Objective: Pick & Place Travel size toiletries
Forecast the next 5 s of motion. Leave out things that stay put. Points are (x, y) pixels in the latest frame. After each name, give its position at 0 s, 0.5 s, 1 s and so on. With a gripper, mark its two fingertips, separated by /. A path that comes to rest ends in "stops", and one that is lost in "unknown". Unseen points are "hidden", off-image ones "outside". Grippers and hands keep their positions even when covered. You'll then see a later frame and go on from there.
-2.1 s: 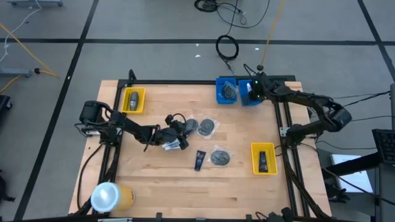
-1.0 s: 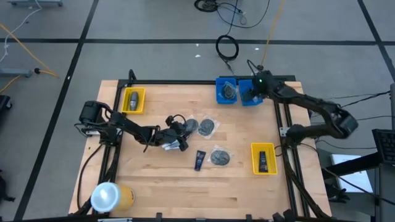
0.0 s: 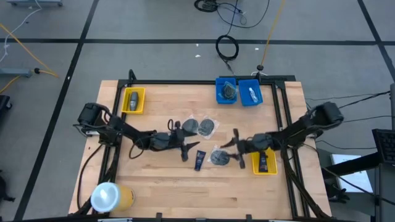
black tube: (200, 160) (200, 160) (200, 160) (200, 160) (204, 156) (219, 152) (236, 153) (254, 153) (258, 156) stops
robot's left gripper: (198, 134)/(200, 142) (195, 139)/(197, 147) (189, 148)/(190, 155) (189, 154)/(190, 162) (185, 155)/(186, 162) (185, 151)/(187, 158) (185, 149)/(187, 156) (185, 149)/(187, 156) (185, 149)/(187, 156) (186, 147)/(189, 154) (191, 139)/(194, 146)
robot's right gripper: (221, 155)/(220, 148) (207, 173)/(202, 164) (201, 169)/(193, 158) (200, 166)/(195, 157) (199, 161)/(198, 157) (226, 153)/(228, 150) (263, 157)/(267, 156) (258, 156)/(262, 155) (256, 156)/(263, 154) (251, 155)/(255, 153) (226, 150)/(225, 141)

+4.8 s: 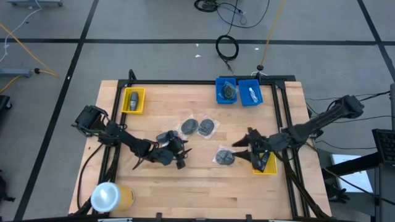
gray deodorant bottle: (167, 136) (167, 136) (167, 136) (167, 136) (167, 136) (169, 134) (158, 117) hidden hidden hidden hidden
robot's left gripper: (189, 142)/(192, 149) (192, 137)/(195, 144) (163, 118)/(167, 125) (162, 133)/(166, 139) (163, 129)/(168, 138) (166, 133)/(169, 139) (159, 118)/(164, 122) (134, 100)/(141, 102) (132, 101)/(140, 104) (130, 102)/(140, 106) (130, 98)/(142, 103)
robot's right gripper: (233, 153)/(233, 145) (213, 144)/(214, 136) (204, 141)/(206, 134) stops

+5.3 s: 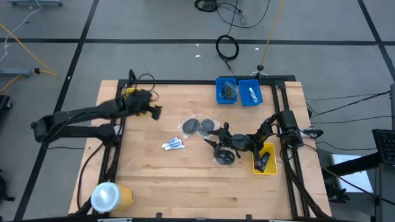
wrapped dark round soap: (207, 127) (207, 127) (207, 127) (207, 127) (206, 128) (205, 129) (203, 131) (207, 121) (220, 96) (227, 88) (227, 91)
robot's left gripper: (152, 100)/(162, 106) (173, 117)/(178, 126) (185, 124)/(190, 134) (199, 135)/(202, 145) (195, 131)/(200, 141) (194, 128)/(200, 138) (195, 128)/(201, 137) (185, 123)/(192, 133) (184, 128)/(191, 137) stops
robot's right gripper: (204, 139)/(207, 132) (204, 139)/(207, 132) (202, 139)/(204, 132) (210, 128)/(215, 121) (212, 125)/(217, 120) (209, 130)/(213, 126) (210, 130)/(211, 128) (213, 122)/(213, 122) (232, 91)/(232, 91) (234, 84)/(234, 84) (230, 88)/(232, 87)

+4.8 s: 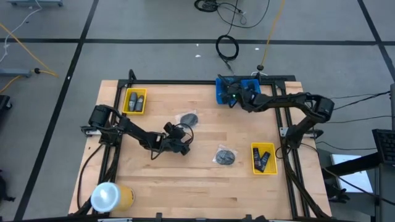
wrapped dark round soap: (189, 121) (189, 121) (189, 121) (189, 121) (189, 121) (189, 121) (189, 121) (191, 124) (192, 128) stops
robot's left gripper: (184, 129)/(191, 138) (184, 129)/(191, 139) (184, 129)/(191, 139) (184, 129)/(192, 139) (184, 129)/(192, 139) (181, 123)/(189, 133) (184, 113)/(190, 123) (190, 118)/(195, 128) (183, 125)/(185, 137) (163, 133)/(168, 144) (173, 137)/(178, 146)
robot's right gripper: (232, 86)/(232, 86) (229, 92)/(234, 89) (237, 85)/(238, 84) (232, 91)/(232, 91) (233, 89)/(233, 89) (223, 103)/(223, 103) (220, 133)/(220, 132) stops

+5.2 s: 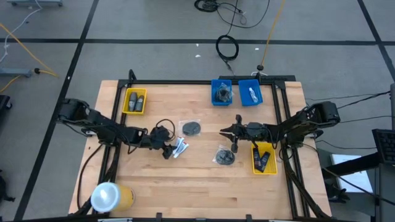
small white toothpaste tube: (178, 146) (178, 144) (179, 144) (179, 144) (184, 142) (193, 139) (195, 138) (196, 137) (219, 118) (236, 104) hidden
robot's left gripper: (172, 139)/(177, 147) (174, 142)/(178, 146) (174, 145)/(175, 148) (174, 142)/(175, 146) (184, 142)/(184, 143) (196, 138)/(196, 138) (196, 137)/(196, 138) (197, 137)/(197, 137) (192, 129)/(195, 141) (189, 132)/(194, 145) (191, 134)/(196, 147)
robot's right gripper: (219, 133)/(219, 131) (219, 133)/(219, 131) (219, 133)/(219, 131) (219, 133)/(219, 131) (216, 135)/(216, 132) (204, 137)/(205, 131) (202, 140)/(202, 134) (202, 137)/(202, 136) (213, 127)/(213, 127) (247, 91)/(247, 91) (247, 90)/(247, 89)

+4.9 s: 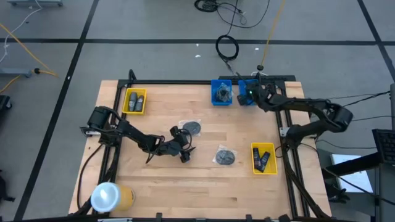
wrapped dark round soap: (225, 157) (225, 157) (225, 157) (225, 157) (225, 157) (225, 157) (226, 158) (226, 158) (218, 131) (224, 94) (223, 89)
robot's left gripper: (191, 134)/(196, 147) (191, 134)/(196, 147) (175, 127)/(182, 140) (167, 134)/(173, 146) (195, 145)/(194, 159) (211, 151)/(210, 161) (218, 150)/(219, 156) (213, 144)/(213, 150) (191, 134)/(193, 140) (177, 127)/(181, 132) (168, 121)/(173, 124)
robot's right gripper: (249, 88)/(249, 88) (249, 94)/(249, 94) (240, 96)/(245, 93) (214, 125)/(216, 120) (227, 149)/(228, 141) (229, 157)/(231, 149) (226, 160)/(227, 153) (226, 155)/(226, 155) (217, 137)/(217, 137) (223, 89)/(224, 88) (223, 86)/(225, 86)

